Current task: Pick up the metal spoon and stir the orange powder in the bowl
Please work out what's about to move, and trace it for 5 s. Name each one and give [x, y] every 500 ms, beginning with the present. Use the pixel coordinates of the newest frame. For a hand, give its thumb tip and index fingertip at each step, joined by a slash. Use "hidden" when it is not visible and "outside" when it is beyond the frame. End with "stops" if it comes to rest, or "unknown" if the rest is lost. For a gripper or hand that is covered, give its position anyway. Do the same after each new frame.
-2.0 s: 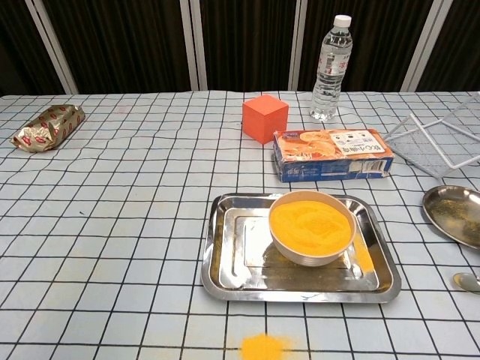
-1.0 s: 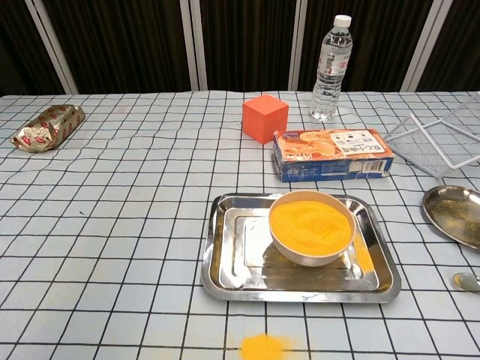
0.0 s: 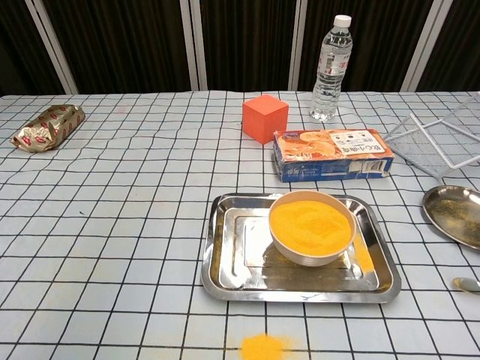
metal spoon: [471, 285] [471, 285] [469, 245] [440, 198] [390, 192] [358, 194] [342, 209] [336, 211] stops
right robot hand: outside outside outside outside [411, 198]/[406, 188] [382, 198]/[376, 188] [367, 210]/[361, 201] [363, 218]/[361, 203] [366, 217]/[370, 197] [373, 211]/[365, 183] [369, 200]/[354, 173]

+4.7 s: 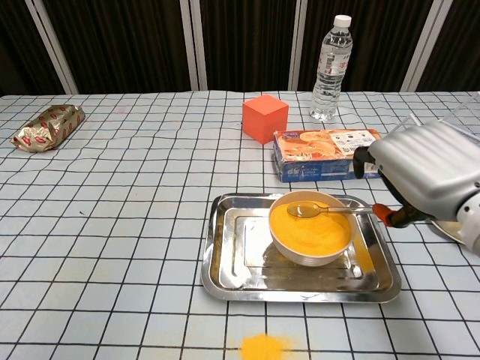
right robot hand: [376, 208]/[359, 176] [364, 194]/[351, 170] [363, 211]/[353, 191] [372, 216]/[363, 196] [373, 215]/[365, 196] [375, 207]/[368, 191] [371, 201]/[364, 186] [373, 205]/[372, 198] [367, 210]/[362, 197] [370, 212]/[365, 198] [373, 213]/[367, 199]

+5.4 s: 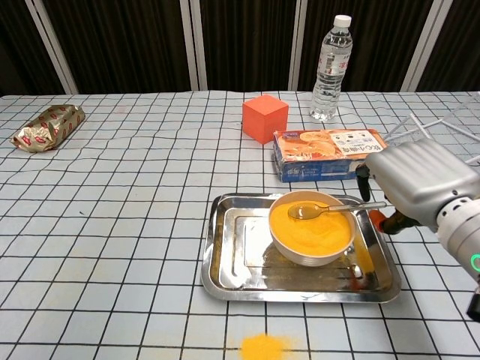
metal spoon: [335, 209] [336, 209] [337, 210] [331, 206] [322, 197] [329, 191] [348, 196] [348, 207] [336, 204] [329, 193] [335, 199]
right robot hand: [373, 214]/[366, 200] [373, 212]/[367, 201] [373, 203]/[369, 199] [367, 195]/[363, 192] [357, 179]/[352, 176] [363, 164]/[357, 160] [380, 168]/[373, 163] [376, 182]/[369, 176] [364, 180]/[357, 175] [358, 167]/[352, 162] [364, 173]/[358, 167]

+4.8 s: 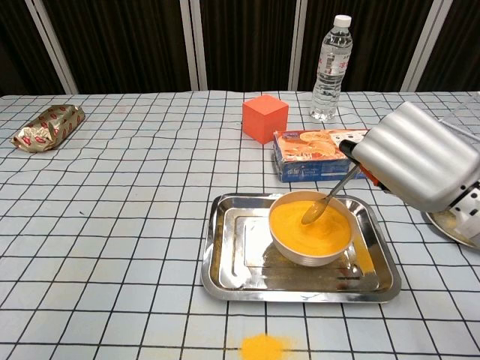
metal spoon: [332, 193] [340, 208] [337, 213] [336, 195] [344, 187] [336, 183] [328, 185] [326, 187] [331, 197] [335, 202] [332, 188]
right robot hand: [361, 166]/[355, 161] [369, 182]/[363, 175] [366, 189]/[360, 184] [366, 173]/[361, 167] [376, 163]/[371, 157] [367, 159]/[363, 155] [359, 164]/[354, 159] [356, 167]/[352, 163] [365, 182]/[360, 177] [367, 182]/[362, 178] [364, 167]/[359, 162]

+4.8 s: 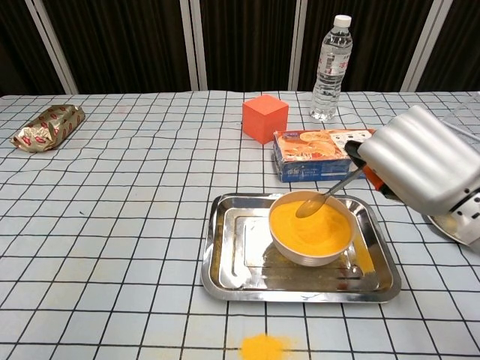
metal spoon: [332, 191] [331, 184] [333, 193] [336, 201] [339, 206] [343, 208] [346, 213] [342, 214] [332, 206] [331, 193] [334, 187]
right robot hand: [365, 169]/[361, 164] [361, 164]/[357, 160] [366, 175]/[361, 171] [370, 184]/[366, 181] [373, 186]/[369, 182] [378, 185]/[373, 182] [380, 191]/[375, 187] [372, 192]/[367, 188] [361, 185]/[357, 181] [362, 171]/[358, 167] [367, 164]/[362, 159]

